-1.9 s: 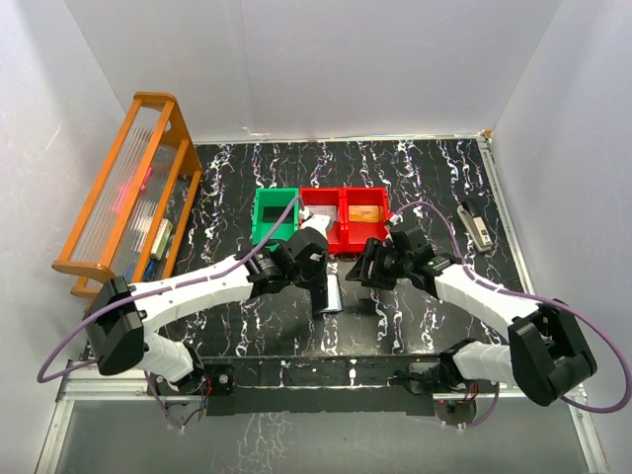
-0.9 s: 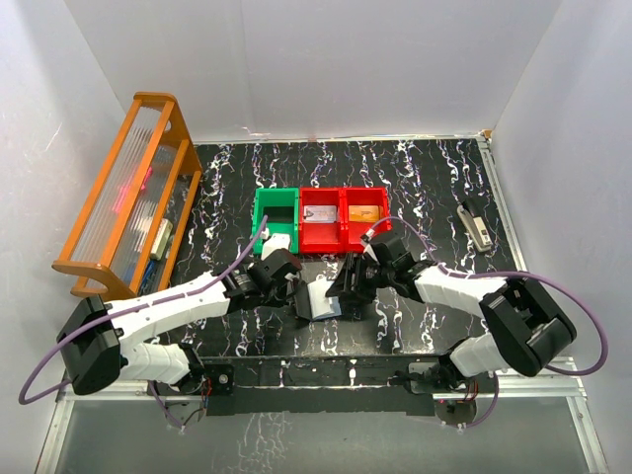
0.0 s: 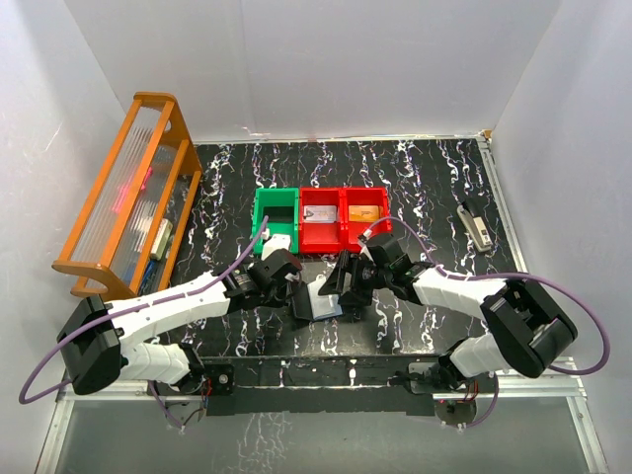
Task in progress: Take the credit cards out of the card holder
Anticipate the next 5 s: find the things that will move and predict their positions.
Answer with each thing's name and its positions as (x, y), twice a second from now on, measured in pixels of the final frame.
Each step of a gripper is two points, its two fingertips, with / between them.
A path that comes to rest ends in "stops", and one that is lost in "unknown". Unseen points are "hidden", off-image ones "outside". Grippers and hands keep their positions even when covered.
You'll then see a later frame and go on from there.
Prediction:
left gripper: (294, 309)/(300, 294) (291, 311)/(299, 297) (289, 313)/(297, 300) (277, 313)/(285, 302) (267, 310)/(276, 304) (265, 308)/(274, 305) (264, 307)/(273, 304) (267, 303)/(276, 300) (272, 303)/(281, 299) (276, 302)/(285, 298) (276, 302)/(286, 299)
right gripper: (318, 293)/(339, 302) (309, 293)/(330, 301) (301, 292)/(321, 300) (294, 300)/(310, 307) (291, 302)/(306, 309) (291, 302)/(304, 308) (293, 304)/(303, 309) (292, 300)/(302, 304) (293, 293)/(304, 298) (300, 286)/(312, 291) (320, 289)/(335, 294)

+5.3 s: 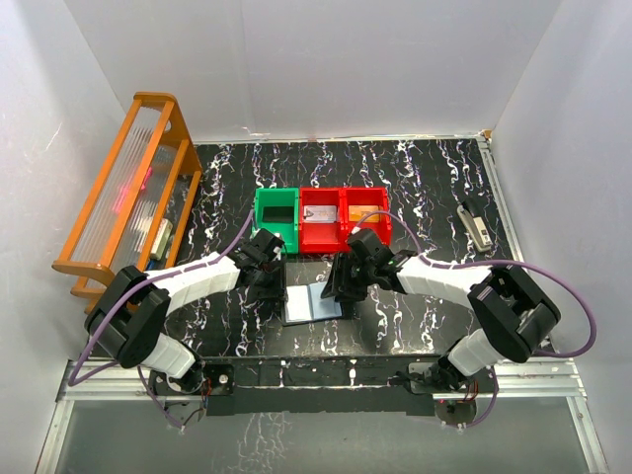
left gripper: (276, 302)/(286, 299) (276, 302)/(286, 299) (276, 302)/(286, 299) (276, 302)/(286, 299) (276, 302)/(286, 299) (276, 302)/(286, 299) (276, 302)/(286, 299) (276, 302)/(285, 299) (278, 299)/(287, 296) (286, 294)/(294, 292) (289, 292)/(297, 291)
right gripper: (321, 296)/(335, 301) (325, 296)/(341, 301) (323, 295)/(339, 300) (321, 295)/(338, 300) (319, 298)/(336, 303) (315, 298)/(330, 303) (301, 294)/(315, 302) (288, 298)/(302, 305) (289, 296)/(304, 303) (298, 303)/(309, 308) (307, 306)/(317, 309)

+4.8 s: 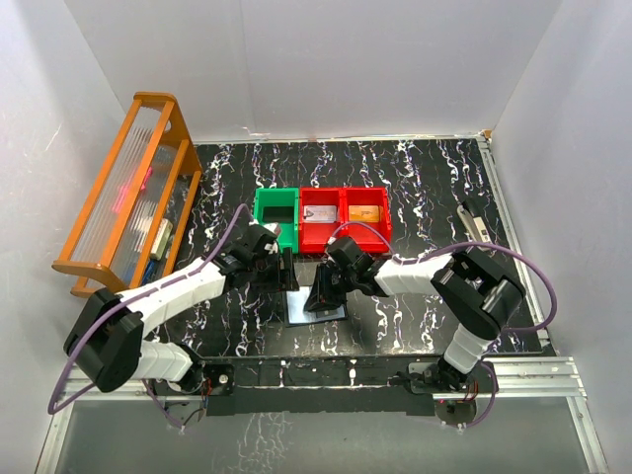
left gripper: (290, 290)/(298, 289) (286, 297)/(294, 296) (281, 303)/(291, 301) (281, 303)/(291, 301) (280, 303)/(290, 301) (279, 302)/(289, 299) (279, 298)/(287, 295) (282, 301)/(292, 299) stops
right gripper: (304, 308)/(313, 311) (316, 300)/(328, 304) (326, 295)/(341, 300) (322, 299)/(336, 304) (313, 296)/(326, 302) (302, 293)/(314, 300) (294, 297)/(305, 304) (301, 297)/(312, 302) (306, 297)/(317, 302) stops

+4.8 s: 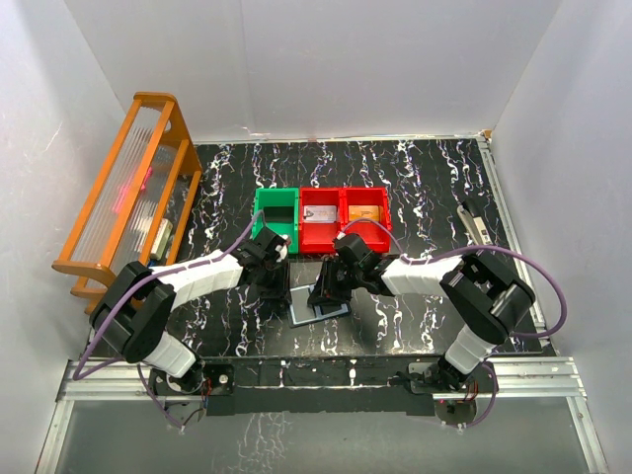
left gripper: (282, 304)/(291, 302) (281, 304)/(290, 302) (283, 296)/(293, 292) (284, 289)/(296, 282) (285, 281)/(298, 272) (288, 281)/(302, 275) (294, 288)/(306, 288) (290, 298)/(301, 297) (286, 308)/(295, 306) (290, 301)/(300, 299) (294, 293)/(305, 291)
right gripper: (307, 302)/(317, 306) (309, 300)/(320, 303) (312, 299)/(323, 303) (316, 298)/(326, 302) (319, 297)/(329, 301) (321, 294)/(331, 298) (319, 296)/(330, 300) (316, 299)/(327, 303) (314, 302)/(324, 305) (320, 296)/(330, 300) (326, 290)/(336, 294)

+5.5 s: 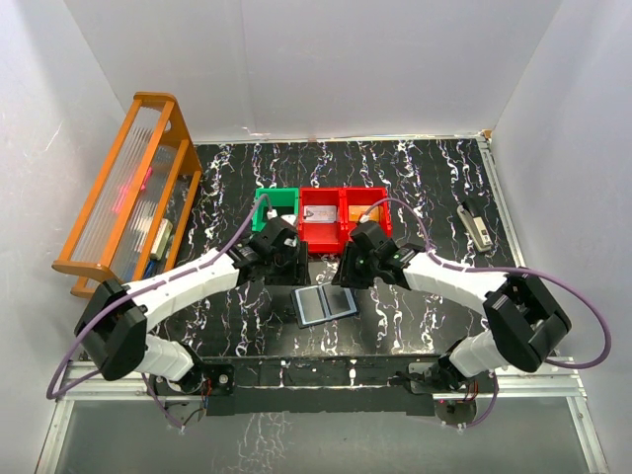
left gripper: (298, 284)/(310, 283) (315, 291)/(329, 289) (318, 297)/(331, 295) (319, 301)/(330, 298) (319, 301)/(330, 298) (319, 302)/(329, 299) (318, 303)/(327, 300) (317, 303)/(325, 300) (316, 302)/(326, 299) (316, 301)/(327, 298) (315, 304)/(321, 301)
right gripper: (332, 283)/(343, 287) (333, 290)/(343, 293) (333, 292)/(343, 295) (332, 294)/(343, 297) (332, 297)/(343, 300) (336, 294)/(346, 298) (334, 296)/(344, 300) stops

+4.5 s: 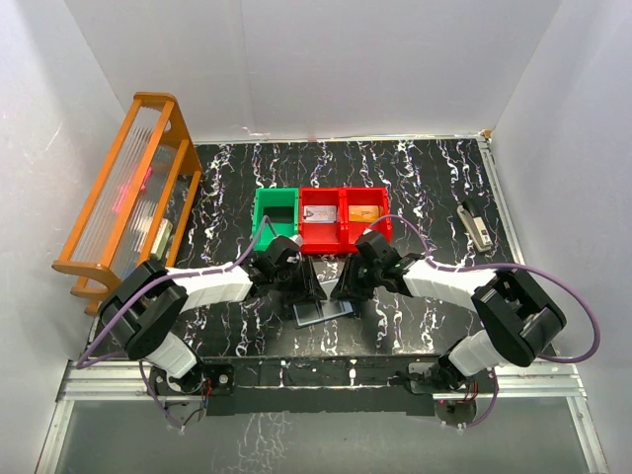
left gripper: (316, 301)/(327, 298) (315, 304)/(321, 301) (313, 306)/(319, 302) (314, 305)/(323, 302) (316, 303)/(327, 300) (316, 303)/(327, 300) (315, 303)/(326, 300) (311, 307)/(319, 303) (308, 308)/(315, 304) (301, 310)/(308, 306) (302, 311)/(311, 306)

